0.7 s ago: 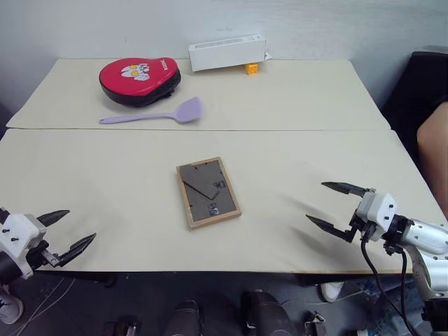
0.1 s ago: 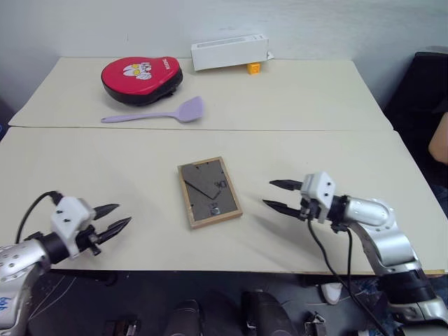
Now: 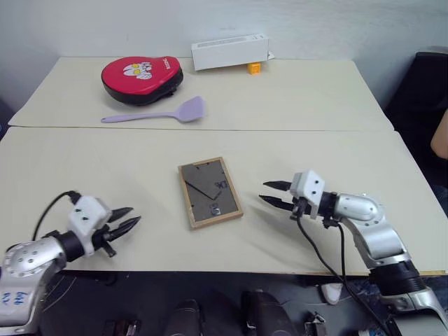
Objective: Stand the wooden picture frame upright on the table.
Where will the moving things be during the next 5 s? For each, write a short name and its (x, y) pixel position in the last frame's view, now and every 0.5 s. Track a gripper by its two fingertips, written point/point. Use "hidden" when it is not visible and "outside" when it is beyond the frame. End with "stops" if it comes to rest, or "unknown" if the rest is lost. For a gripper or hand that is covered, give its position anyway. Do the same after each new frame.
wooden picture frame: (209, 192) (211, 193) (213, 194) (214, 194) (216, 193) (218, 184) (218, 172) (229, 173) (237, 172) (228, 177) (215, 181)
left gripper: (133, 209)/(141, 216) (158, 208)/(162, 213) (182, 207)/(183, 211) (182, 211)/(185, 212) (199, 211)/(202, 206) (204, 204)/(210, 200) (201, 192)/(208, 196) (211, 192)/(218, 200) (217, 192)/(225, 200) (208, 198)/(215, 201) (197, 205)/(203, 200)
right gripper: (262, 183)/(258, 195) (253, 196)/(251, 204) (243, 209)/(243, 212) (246, 211)/(246, 213) (242, 209)/(242, 212) (251, 198)/(248, 208) (266, 181)/(259, 201) (253, 167)/(244, 199) (227, 177)/(222, 213) (256, 167)/(249, 203) (286, 152)/(278, 185)

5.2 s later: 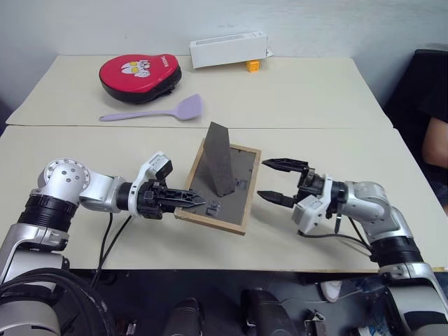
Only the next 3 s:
wooden picture frame: (220, 186) (222, 187) (225, 189) (258, 149) (274, 139) (279, 143) (279, 143)
left gripper: (198, 209)/(206, 202) (191, 200)/(198, 193) (183, 191)/(190, 183) (159, 174)/(172, 192) (151, 167)/(169, 193) (150, 171)/(167, 198) (151, 172)/(167, 200)
right gripper: (262, 162)/(257, 192) (254, 164)/(252, 187) (247, 166)/(247, 181) (269, 158)/(263, 168) (274, 163)/(265, 169) (276, 167)/(267, 172) (288, 171)/(270, 184)

